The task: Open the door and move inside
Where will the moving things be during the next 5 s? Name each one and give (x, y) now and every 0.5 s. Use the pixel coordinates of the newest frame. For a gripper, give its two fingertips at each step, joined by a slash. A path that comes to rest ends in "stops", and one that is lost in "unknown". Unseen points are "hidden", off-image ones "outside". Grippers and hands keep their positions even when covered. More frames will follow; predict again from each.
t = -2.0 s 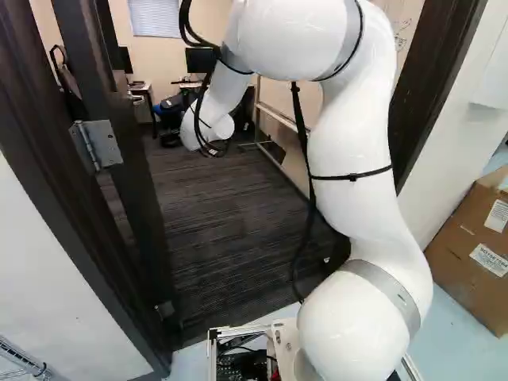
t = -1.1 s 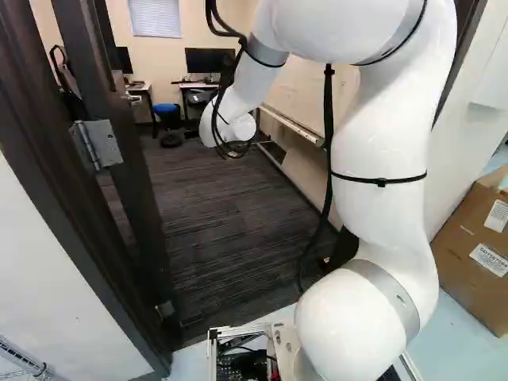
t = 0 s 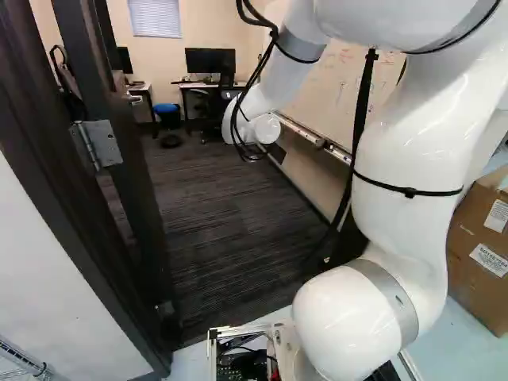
robot's right gripper: (219, 130)/(247, 128) (221, 131)/(250, 129) (228, 135)/(257, 134) (239, 144)/(269, 142) (251, 156)/(283, 154) (259, 166)/(292, 165) (263, 172)/(297, 170) stops

